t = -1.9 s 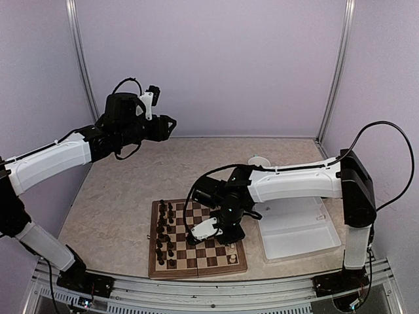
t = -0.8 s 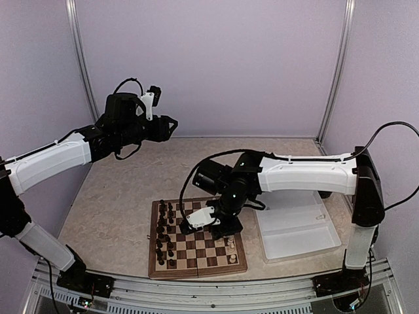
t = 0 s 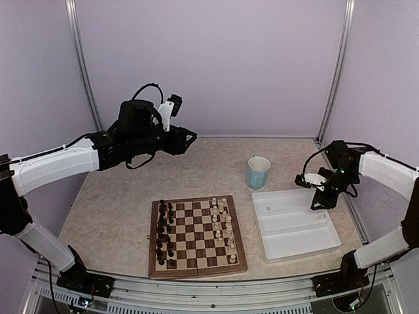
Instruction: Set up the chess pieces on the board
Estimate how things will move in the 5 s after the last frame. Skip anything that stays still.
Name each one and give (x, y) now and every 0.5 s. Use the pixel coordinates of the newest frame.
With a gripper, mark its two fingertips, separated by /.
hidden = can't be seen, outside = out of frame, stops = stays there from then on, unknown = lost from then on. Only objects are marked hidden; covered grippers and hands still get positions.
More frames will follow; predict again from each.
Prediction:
white chess pawn: (320, 217) hidden hidden (312, 205) (288, 187) (251, 198) (210, 222) (193, 234) (192, 238) stops
robot's left gripper: (182, 132)/(196, 136) (187, 137)/(201, 143) (189, 140)/(203, 146) (190, 141)/(203, 146) (210, 155)/(222, 160) (216, 168)/(227, 173) (157, 125)/(171, 124) (156, 130)/(171, 129) (157, 135)/(171, 135) (158, 140)/(172, 141) (167, 194)/(181, 201)
robot's right gripper: (312, 208)/(314, 202) (320, 219)/(321, 212) (322, 223)/(323, 216) (319, 215)/(319, 213) (290, 186)/(291, 185) (251, 188)/(250, 186) (203, 226)/(202, 224) (194, 241)/(193, 238) (191, 241)/(190, 238) (194, 242)/(193, 236) (237, 183)/(237, 173)

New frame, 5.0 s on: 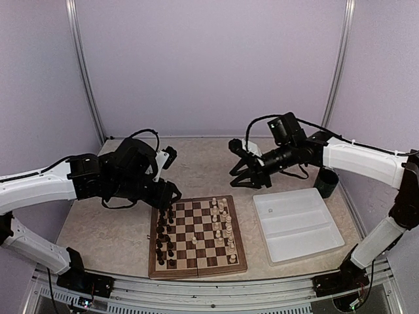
white chess pawn: (194, 240) (194, 240) hidden hidden (222, 250) stops
robot's left gripper: (166, 190)/(180, 196) (182, 230)/(194, 240) (194, 236)/(199, 240) (202, 238)/(204, 240) (222, 244)/(224, 246) (223, 247)/(225, 249) (222, 248)/(226, 252) (219, 240)/(226, 247) (204, 141)/(217, 147) (205, 143)/(218, 146) (193, 125)/(207, 127)
robot's right gripper: (231, 185)/(231, 175) (256, 180)/(258, 169) (257, 180)/(259, 170) (257, 181)/(259, 170) (258, 181)/(260, 170) (258, 181)/(260, 171) (258, 182)/(260, 171) (263, 168)/(269, 153) (286, 143)/(293, 132) (284, 181)/(285, 176) (275, 197)/(274, 191)

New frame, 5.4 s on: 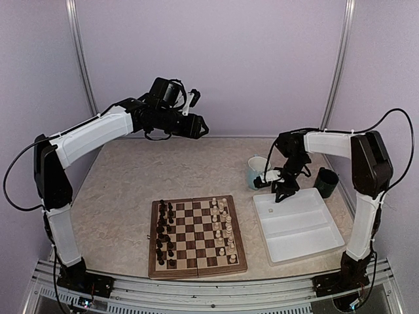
white chess pawn: (270, 211) (269, 211) (269, 211) (269, 211) (268, 213) (267, 210) (267, 204) (266, 198) (263, 178) hidden hidden
robot's left gripper: (194, 130)/(208, 131) (192, 133)/(205, 135) (188, 135)/(202, 137) (184, 139)/(198, 140) (184, 137)/(198, 139) (185, 136)/(199, 138) (193, 140)/(206, 141) (204, 163)/(217, 166) (226, 168)/(239, 170) (248, 177)/(257, 176) (250, 178)/(258, 177)
robot's right gripper: (277, 202)/(273, 194) (270, 208)/(265, 200) (271, 198)/(266, 189) (274, 210)/(269, 203) (274, 217)/(267, 209) (270, 216)/(266, 213) (270, 215)/(268, 213) (272, 207)/(271, 205) (270, 179)/(270, 177) (258, 175)/(258, 172) (259, 174)/(259, 171)

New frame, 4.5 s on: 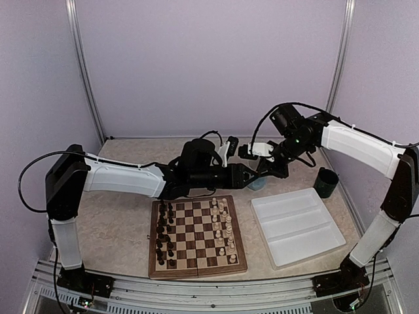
white chess pawn: hidden hidden hidden hidden hidden (253, 157) (255, 155) (257, 154) (258, 153) (256, 149) (235, 213)
robot's left gripper: (248, 177)/(257, 176) (251, 178)/(258, 177) (253, 174)/(257, 173) (252, 175)/(256, 173) (252, 175)/(255, 174) (247, 170)/(249, 170) (250, 155)/(252, 154) (253, 154)/(255, 154) (255, 153)/(257, 153) (246, 152)/(253, 153) (165, 116)/(179, 115)
robot's right gripper: (258, 175)/(258, 172) (259, 174)/(259, 172) (258, 179)/(258, 177) (258, 178)/(258, 176) (257, 178)/(257, 174) (266, 146)/(268, 139) (263, 150)/(260, 151) (261, 152)/(259, 153) (259, 154)/(258, 155) (259, 145)/(259, 144) (234, 205)/(234, 202)

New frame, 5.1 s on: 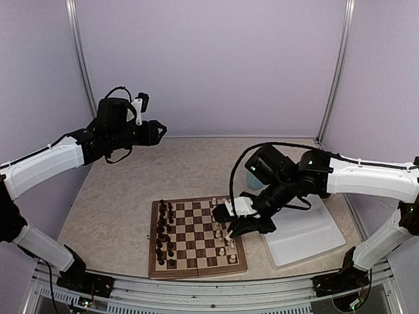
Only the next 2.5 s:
white chess pawn: (228, 237) (225, 257) stops
robot's left gripper: (152, 129)/(165, 129) (130, 141)/(143, 141) (132, 142)/(145, 142) (133, 142)/(146, 142) (134, 142)/(147, 142) (128, 139)/(150, 139)
robot's right gripper: (231, 234)/(230, 232) (225, 260)/(224, 257) (223, 261)/(222, 258) (223, 263)/(221, 257) (218, 243)/(214, 232) (271, 144)/(284, 123)

